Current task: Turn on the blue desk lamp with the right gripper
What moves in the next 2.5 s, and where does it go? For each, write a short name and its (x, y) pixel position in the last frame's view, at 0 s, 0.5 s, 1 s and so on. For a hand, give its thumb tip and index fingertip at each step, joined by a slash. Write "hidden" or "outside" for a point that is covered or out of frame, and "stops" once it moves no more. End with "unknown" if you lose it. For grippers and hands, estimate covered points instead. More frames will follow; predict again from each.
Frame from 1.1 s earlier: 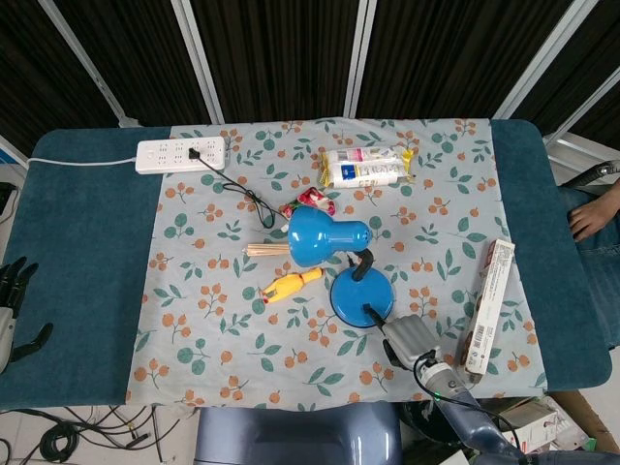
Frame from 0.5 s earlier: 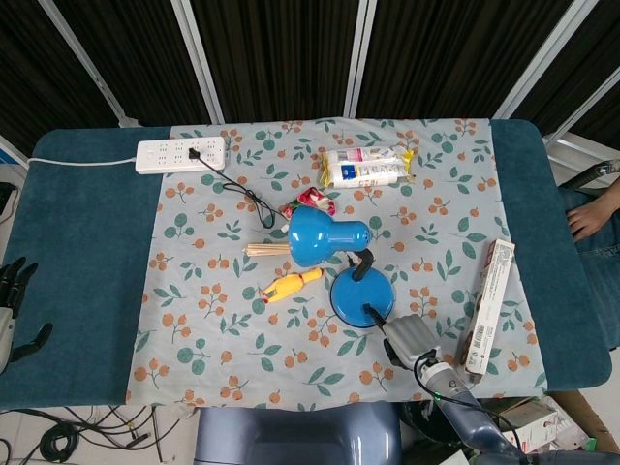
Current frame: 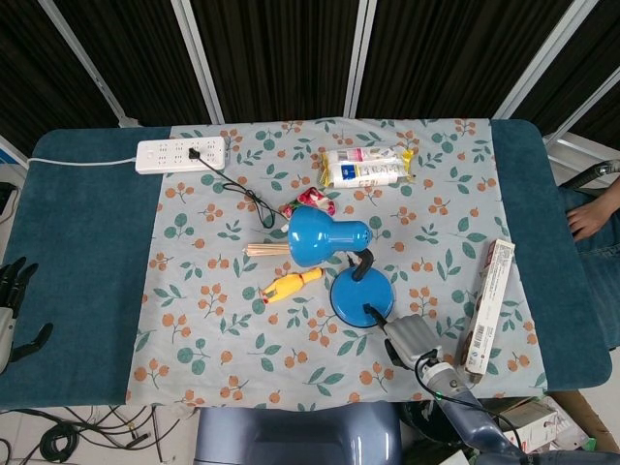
right robot hand: (387, 341)/(366, 306) (387, 342)/(367, 308) (388, 342)/(368, 309) (392, 333)/(375, 300) (458, 314)/(448, 262) (520, 337)/(519, 280)

